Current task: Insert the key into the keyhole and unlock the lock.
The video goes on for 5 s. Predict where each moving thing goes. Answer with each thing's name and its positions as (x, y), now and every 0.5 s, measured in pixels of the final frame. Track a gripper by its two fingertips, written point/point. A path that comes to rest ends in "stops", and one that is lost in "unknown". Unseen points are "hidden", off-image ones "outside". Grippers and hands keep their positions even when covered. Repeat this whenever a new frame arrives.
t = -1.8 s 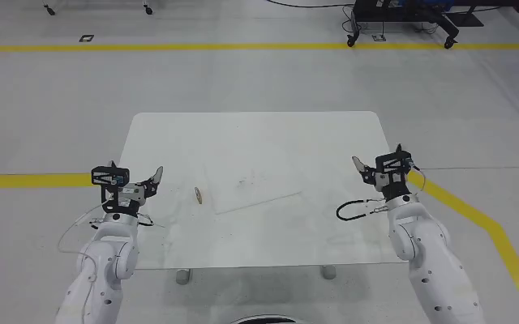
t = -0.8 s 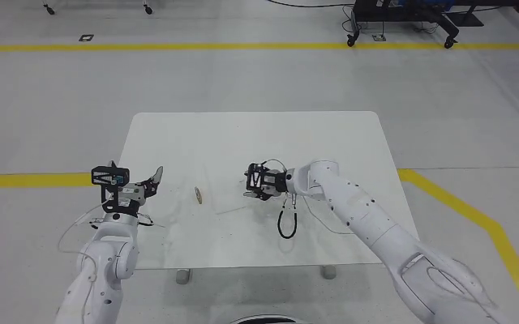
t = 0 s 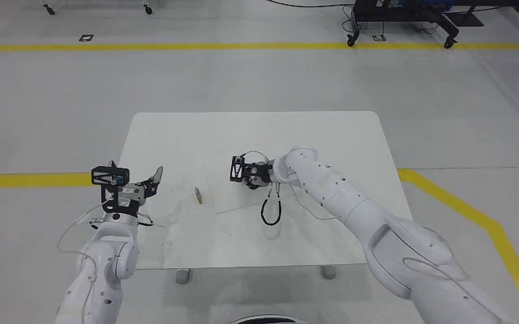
small silver key: hidden hidden (268, 160) (272, 160) (276, 161) (279, 160) (269, 164) (258, 166) (247, 169) (241, 175) (239, 173)
robot's left gripper: (113, 164)/(166, 170) (113, 164)/(167, 170) (113, 164)/(166, 170) (113, 164)/(167, 170) (113, 164)/(166, 170) (113, 164)/(167, 170) (131, 166)/(178, 174) (206, 172)/(200, 171) (230, 172)/(227, 176) (236, 173)/(237, 176) (237, 175)/(238, 176)
robot's right gripper: (238, 180)/(238, 179) (249, 165)/(249, 164) (268, 159)/(268, 159) (275, 160)/(275, 160) (281, 161)/(281, 160) (283, 158)/(283, 158) (280, 160)/(280, 160) (261, 165)/(261, 165) (249, 168)/(249, 167) (241, 173)/(241, 173) (239, 172)/(239, 172)

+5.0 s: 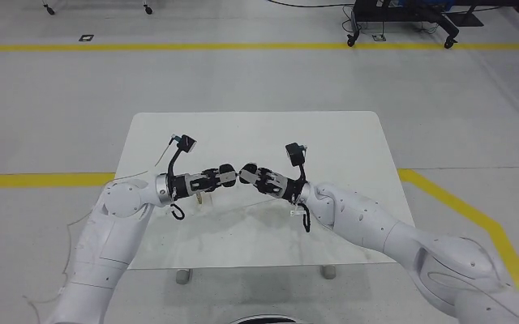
robot's left gripper: (237, 175)/(238, 176) (236, 174)/(236, 174) (234, 176)/(234, 176) (222, 168)/(227, 174) (167, 176)/(202, 198) (172, 183)/(209, 198) (197, 190)/(198, 190) (198, 189)/(198, 190) (191, 192)/(201, 197) (197, 193)/(198, 194) (188, 186)/(208, 196)
robot's right gripper: (239, 172)/(239, 172) (238, 174)/(238, 174) (235, 182)/(235, 182) (240, 177)/(240, 177) stops

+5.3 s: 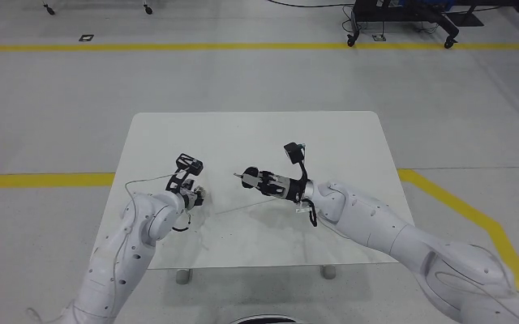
small silver key: (239, 176) (239, 176) (239, 176) (239, 175) (238, 175) (247, 164) (258, 151) (248, 155) (246, 157) (247, 158) (257, 154)
brass padlock: (200, 193) (206, 188) (209, 183) (210, 177) (211, 172) (221, 160) (234, 168) (237, 178) (237, 179) (232, 176) (225, 162)
robot's left gripper: (191, 187)/(206, 194) (204, 187)/(205, 187) (205, 179)/(205, 179) (205, 180)/(205, 180) (208, 169)/(208, 169) (218, 158)/(218, 158) (231, 165)/(231, 164) (235, 174)/(235, 173) (235, 174)/(235, 174) (233, 173)/(233, 173) (233, 153)/(233, 153)
robot's right gripper: (241, 177)/(241, 177) (241, 177)/(241, 177) (241, 177)/(241, 177) (241, 177)/(241, 177) (240, 176)/(240, 176) (249, 165)/(249, 165) (259, 153)/(259, 153) (251, 156)/(251, 156) (245, 162)/(245, 162) (249, 159)/(249, 159) (255, 158)/(255, 158)

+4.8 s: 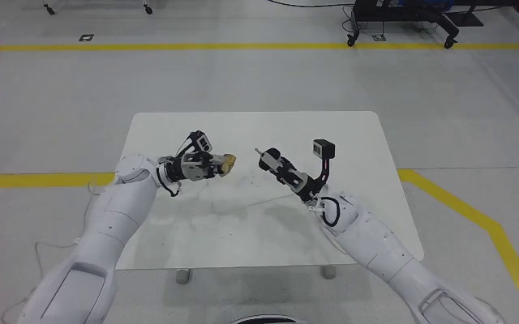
small silver key: (259, 152) (253, 156) (247, 155) (242, 154) (240, 155) (239, 156) (239, 157) (241, 158) (242, 160) (240, 162) (238, 164)
brass padlock: (227, 163) (223, 162) (223, 151) (222, 140) (226, 142) (230, 144) (233, 146) (236, 149) (236, 153) stops
robot's left gripper: (233, 161)/(233, 161) (234, 155)/(234, 154) (229, 130)/(229, 129) (228, 132)/(228, 131) (234, 135)/(234, 135) (236, 136)/(236, 136) (238, 140)/(238, 139) (241, 144)/(241, 143) (239, 146)/(239, 146) stops
robot's right gripper: (261, 155)/(261, 154) (255, 159)/(255, 158) (246, 156)/(246, 156) (243, 156)/(244, 156) (241, 160)/(241, 160) (240, 159)/(240, 159) (241, 157)/(241, 158) (241, 160)/(241, 160) stops

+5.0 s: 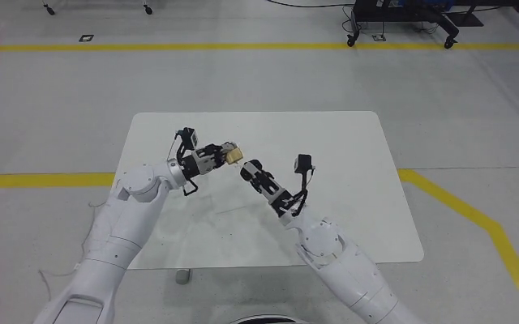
robot's left gripper: (237, 146)/(237, 146) (240, 151)/(240, 150) (243, 154)/(243, 153) (237, 138)/(237, 138) (242, 143)/(242, 143) (243, 145)/(243, 144) (241, 142)/(241, 142) (241, 142)/(241, 141) (243, 144)/(243, 143) (238, 137)/(238, 137) (229, 129)/(229, 129)
robot's right gripper: (244, 162)/(244, 163) (238, 174)/(238, 174) (237, 164)/(237, 164) (241, 166)/(241, 166) (242, 159)/(242, 162) (241, 159)/(241, 159) (245, 158)/(245, 158) (245, 160)/(244, 160) (246, 155)/(246, 155) (252, 152)/(248, 164) (245, 160)/(255, 160)

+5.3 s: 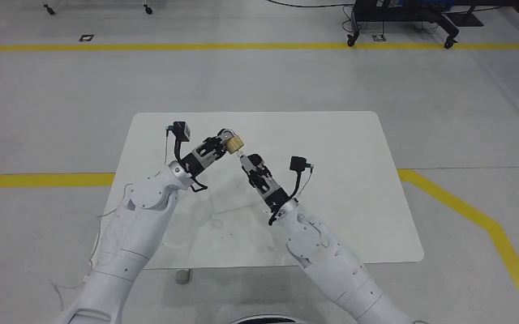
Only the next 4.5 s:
small silver key: (239, 152) (241, 153) (243, 154) (244, 155) (246, 156) (250, 155) (253, 154) (256, 169) (261, 188) (272, 177)
brass padlock: (233, 142) (235, 143) (237, 144) (238, 146) (239, 147) (241, 148) (243, 148) (249, 161) (258, 177) (268, 169)
robot's left gripper: (235, 133)/(235, 133) (237, 135)/(237, 135) (240, 137)/(240, 136) (241, 137)/(240, 137) (243, 139)/(243, 139) (243, 140)/(243, 139) (240, 137)/(240, 136) (252, 161)/(252, 161) (247, 171)/(259, 165) (216, 141)/(235, 132)
robot's right gripper: (241, 156)/(247, 157) (238, 154)/(243, 155) (245, 152)/(245, 153) (243, 153)/(243, 153) (244, 154)/(244, 154) (250, 152)/(250, 152) (265, 144)/(254, 153) (329, 132)/(301, 150) (332, 133)/(308, 149) (343, 130)/(323, 143)

